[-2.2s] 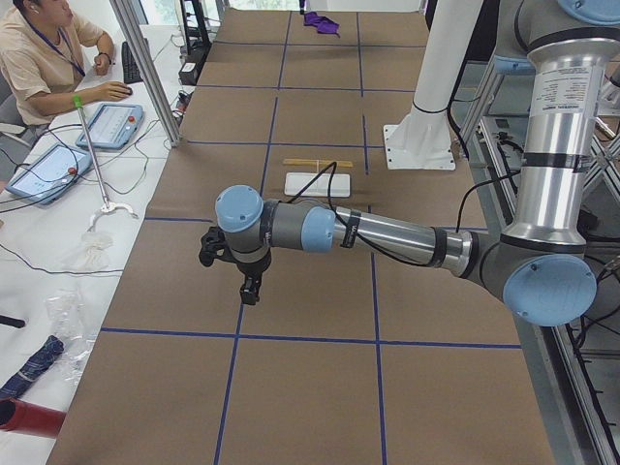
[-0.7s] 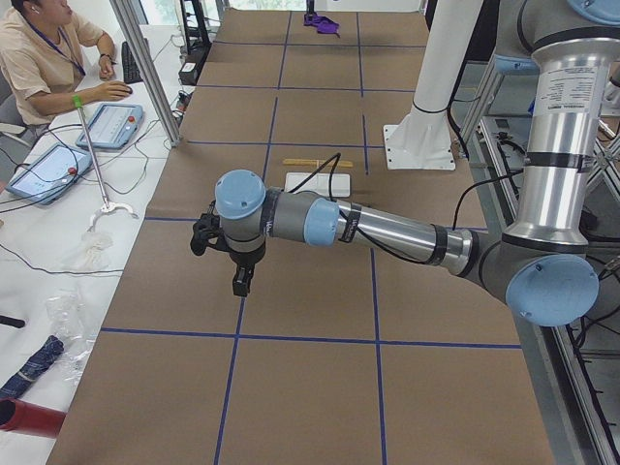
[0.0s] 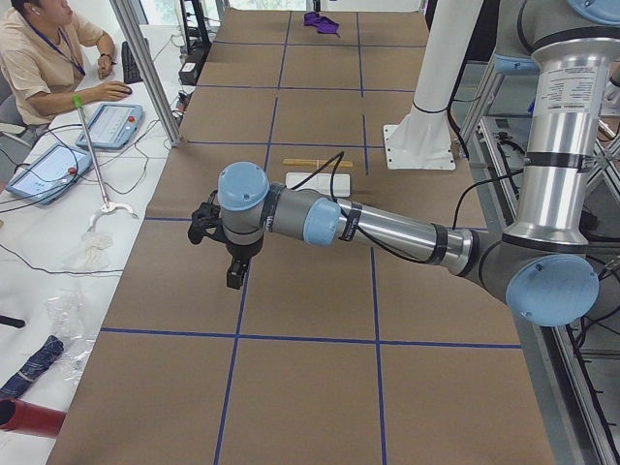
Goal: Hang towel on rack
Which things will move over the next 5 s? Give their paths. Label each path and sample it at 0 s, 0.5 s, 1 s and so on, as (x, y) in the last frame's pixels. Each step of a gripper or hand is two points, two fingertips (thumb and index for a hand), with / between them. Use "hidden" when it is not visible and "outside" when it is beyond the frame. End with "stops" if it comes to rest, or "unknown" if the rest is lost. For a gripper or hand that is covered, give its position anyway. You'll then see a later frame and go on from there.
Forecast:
purple towel: (322, 23) (322, 23) (322, 23) (322, 23) (319, 22) (307, 22) (298, 37) (298, 65) (297, 86) (296, 97) (295, 107)
robot's left gripper: (238, 283)/(250, 251) (236, 282)/(249, 249) (236, 283)/(249, 251) (236, 283)/(249, 251) (236, 284)/(250, 252) (238, 282)/(252, 249) (247, 253)/(259, 221) (256, 203)/(257, 173) (266, 162)/(262, 134) (281, 140)/(273, 115) (290, 123)/(278, 100)
robot's right gripper: (317, 18)/(315, 11) (323, 18)/(322, 12) (326, 19)/(325, 14) (325, 17)/(325, 17) (317, 14)/(317, 13) outside outside (295, 24)/(295, 24) (300, 50)/(300, 50) (297, 66)/(297, 66) (293, 74)/(293, 74)

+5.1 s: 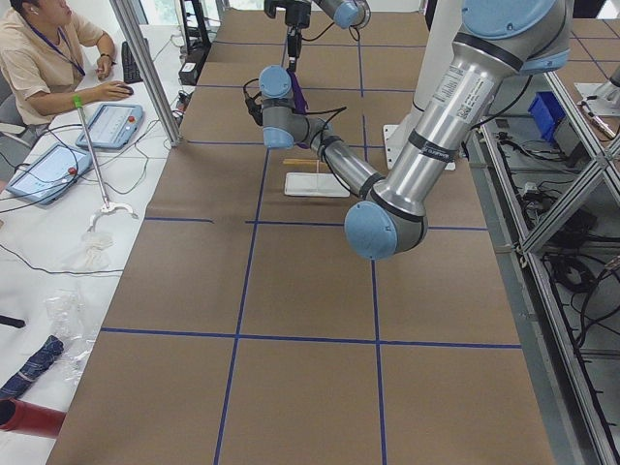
purple towel: (294, 109) (297, 112) (297, 114) (296, 115) (295, 115) hidden hidden hidden hidden hidden (308, 171)
hand on the right: (123, 86)/(134, 90) (106, 72)/(116, 75) (98, 67)/(108, 70) (100, 67)/(109, 70) stops
robot's left gripper: (291, 122)/(279, 99) (293, 119)/(281, 97) (293, 116)/(282, 96) (291, 112)/(283, 97) (287, 105)/(287, 105) (286, 106)/(285, 105) (289, 115)/(289, 114) (310, 148)/(310, 147) (312, 169)/(311, 168) (310, 180)/(308, 174) (304, 199)/(298, 185)
robot's right gripper: (293, 74)/(293, 74) (294, 76)/(294, 76) (293, 78)/(294, 78) (293, 79)/(293, 79) (292, 79)/(292, 79) (292, 79)/(293, 80) (299, 69)/(302, 72) (300, 67)/(304, 70) (297, 64)/(301, 66) (295, 59)/(299, 61) (286, 51)/(293, 52)

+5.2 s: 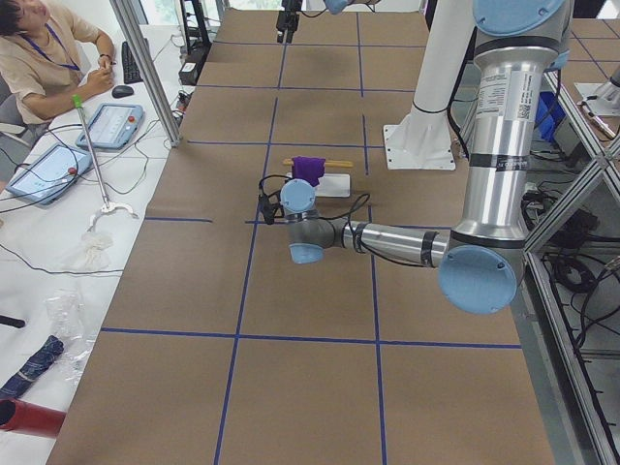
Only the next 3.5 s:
robot's left gripper: (297, 213)/(292, 197) (273, 246)/(274, 229) (229, 298)/(237, 281) (229, 313)/(239, 295) (256, 323)/(266, 289) (282, 316)/(287, 280) (285, 310)/(292, 277) (281, 294)/(290, 263)
robot's right gripper: (281, 45)/(289, 45) (281, 31)/(287, 27) (289, 19)/(290, 11) (299, 4)/outside (308, 3)/outside (314, 6)/outside stops

